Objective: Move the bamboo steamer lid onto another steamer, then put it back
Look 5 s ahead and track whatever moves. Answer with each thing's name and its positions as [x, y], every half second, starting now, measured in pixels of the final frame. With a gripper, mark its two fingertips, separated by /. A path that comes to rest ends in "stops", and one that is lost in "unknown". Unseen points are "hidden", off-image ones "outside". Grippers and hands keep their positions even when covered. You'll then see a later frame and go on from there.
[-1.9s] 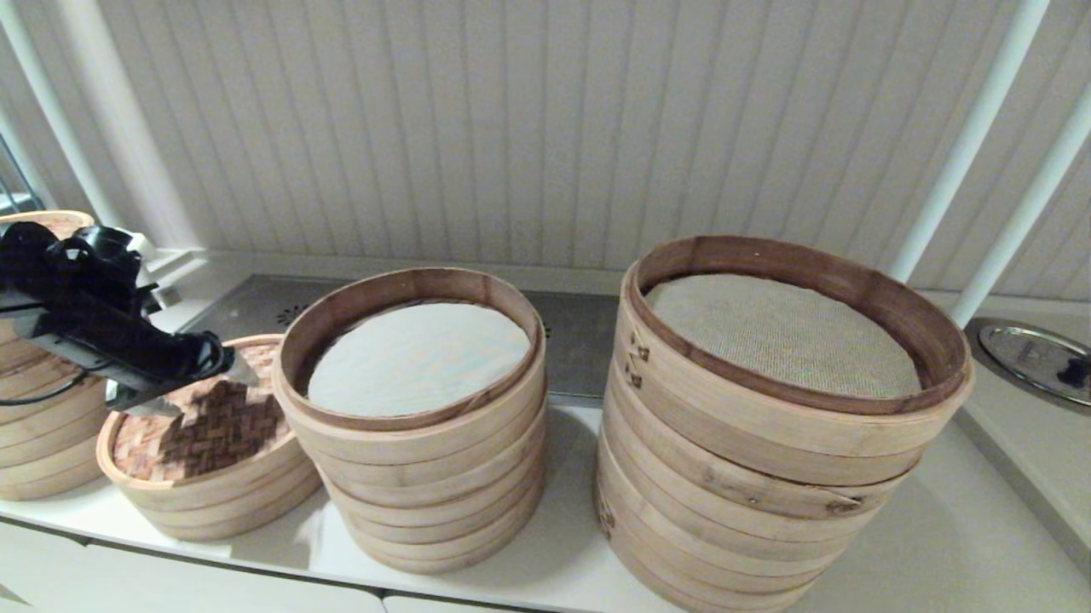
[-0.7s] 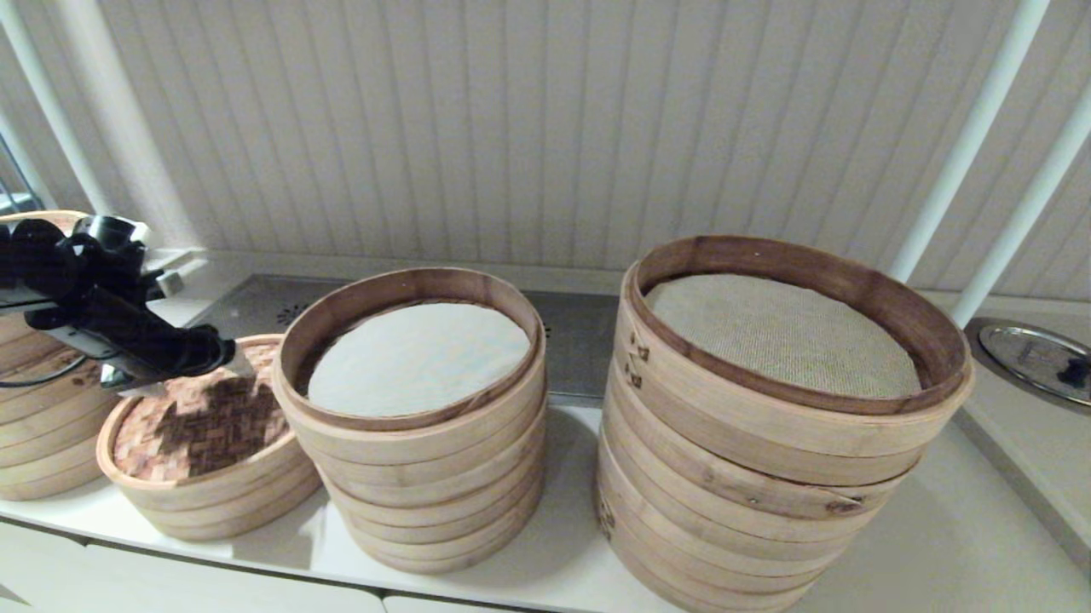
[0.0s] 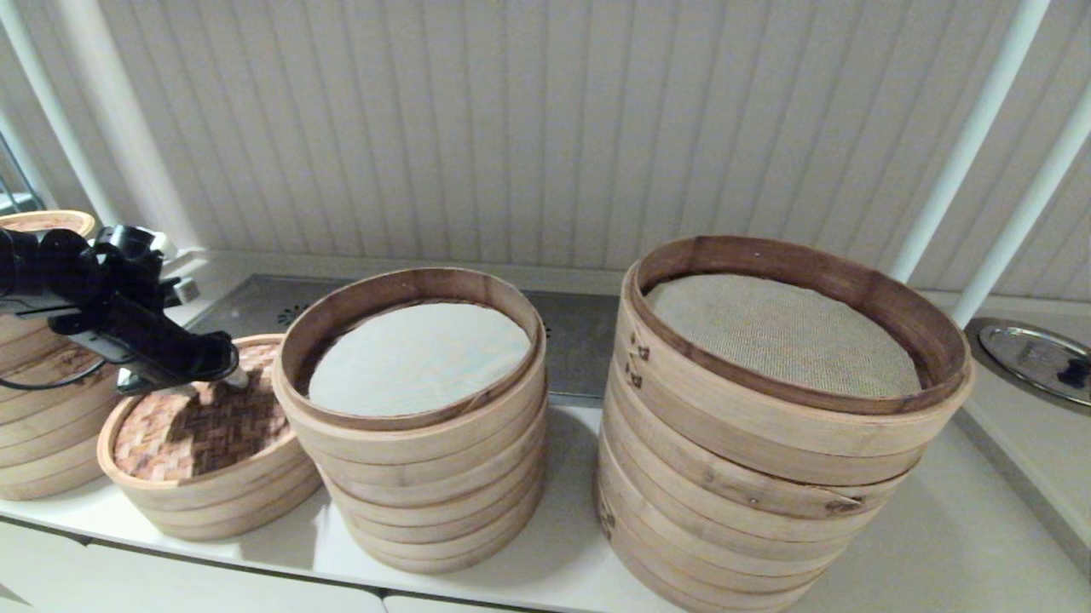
woven bamboo steamer lid: [210, 422] [210, 422] [208, 417] [201, 403] [186, 386] [172, 371] [159, 360] [148, 344] [139, 325] [130, 307] [117, 285]
robot's left gripper: [196, 391]/[245, 382] [223, 382]/[226, 381] [222, 375]/[225, 374] [220, 362]/[222, 362] [205, 346]/[208, 345] [181, 327]/[185, 326] [156, 318]/[159, 317] [147, 302]/[151, 302] [138, 280]/[141, 279] [126, 263]/[129, 262] [105, 235]/[108, 234]

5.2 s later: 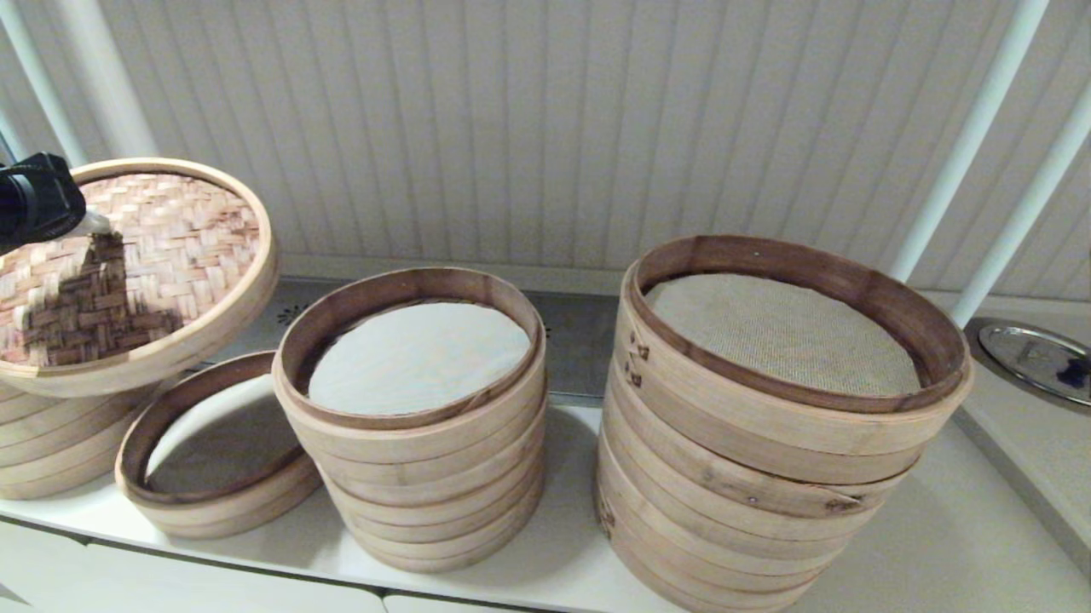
woven bamboo steamer lid: [111, 276] [152, 269] [192, 261] [265, 275] [309, 279] [326, 276] [355, 284] [366, 300] [376, 313] [385, 320] [391, 324]
robot's left gripper: [102, 226]/[106, 225] [121, 201]/[124, 199] [185, 197]/[188, 196] [270, 220]/[273, 219] [307, 221]/[310, 219] [329, 222]/[331, 221] [353, 227]/[356, 226] [365, 242]/[367, 241] [375, 253]/[378, 252] [385, 261]/[388, 261] [392, 264]/[395, 263]

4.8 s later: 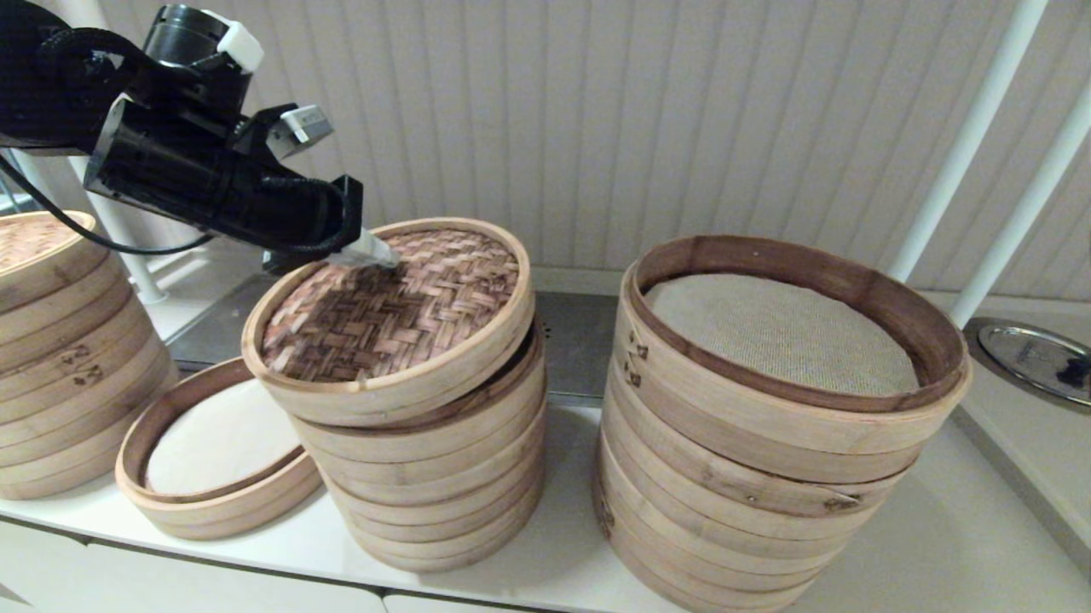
robot's left gripper: [388, 261]/[391, 260] [399, 268]/[402, 267] [406, 274]/[408, 274] [412, 278]/[415, 277] [413, 280]/[418, 278] [385, 275]/[432, 262] [304, 243]/[364, 228] [141, 246]/[143, 245] [15, 424]/[17, 424] outside outside

